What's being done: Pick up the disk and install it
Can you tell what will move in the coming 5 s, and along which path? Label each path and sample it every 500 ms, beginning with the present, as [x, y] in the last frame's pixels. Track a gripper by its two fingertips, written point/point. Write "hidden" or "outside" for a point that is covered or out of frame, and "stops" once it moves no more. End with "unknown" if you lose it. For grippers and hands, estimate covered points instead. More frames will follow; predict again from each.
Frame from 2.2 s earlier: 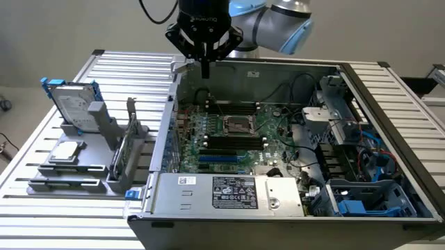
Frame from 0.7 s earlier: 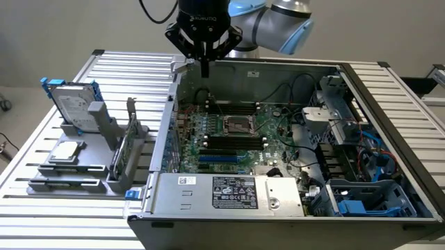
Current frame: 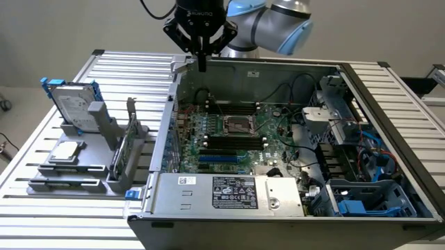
gripper: [202, 71]/[202, 71] [199, 67]/[199, 67] [190, 64]/[190, 64] [181, 62]/[181, 62] [172, 59]/[172, 59] [163, 57]/[163, 57] [154, 54]/[153, 54] [145, 52]/[144, 52] [136, 50]/[136, 50] [128, 47]/[128, 47] [120, 45]/[120, 45]

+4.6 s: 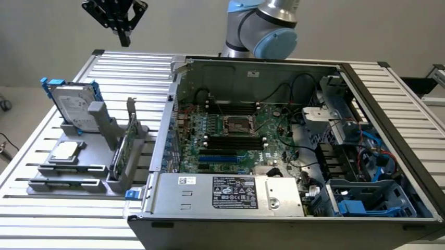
gripper: [127, 47]/[127, 47] [119, 45]/[118, 45] [109, 44]/[109, 44] [100, 43]/[100, 43] [90, 43]/[90, 43] [81, 44]/[80, 44] [71, 43]/[71, 43] [62, 43]/[61, 43] [56, 44]/[55, 44] [52, 46]/[52, 46] [49, 50]/[48, 50]

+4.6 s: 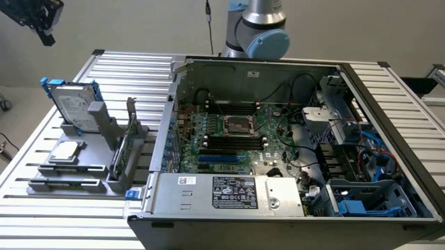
gripper: [52, 47]/[51, 47] [48, 51]/[48, 51] [46, 53]/[46, 53] [46, 54]/[45, 54] [45, 55]/[45, 55] [44, 58]/[44, 58] [49, 60]/[49, 60] [53, 63]/[52, 63] stops

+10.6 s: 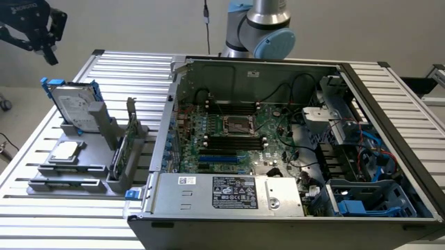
gripper: [55, 66]/[54, 66] [55, 66]/[55, 66] [55, 66]/[55, 66] [56, 67]/[55, 67] [56, 67]/[56, 67] [56, 68]/[56, 68] [56, 68]/[56, 68] [56, 69]/[56, 69] [53, 69]/[53, 69] [53, 67]/[50, 71] [55, 65]/[47, 73]

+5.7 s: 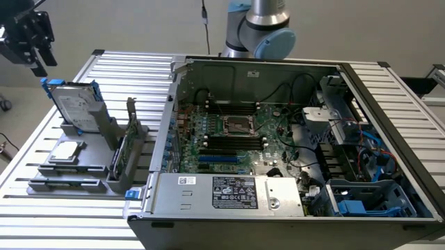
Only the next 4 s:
gripper: [54, 68]/[45, 78] [51, 75]/[42, 86] [60, 77]/[51, 88] [61, 79]/[53, 89] [63, 77]/[55, 87] [63, 78]/[55, 89] [64, 81]/[57, 91] [66, 84]/[58, 95] [67, 87]/[59, 97]

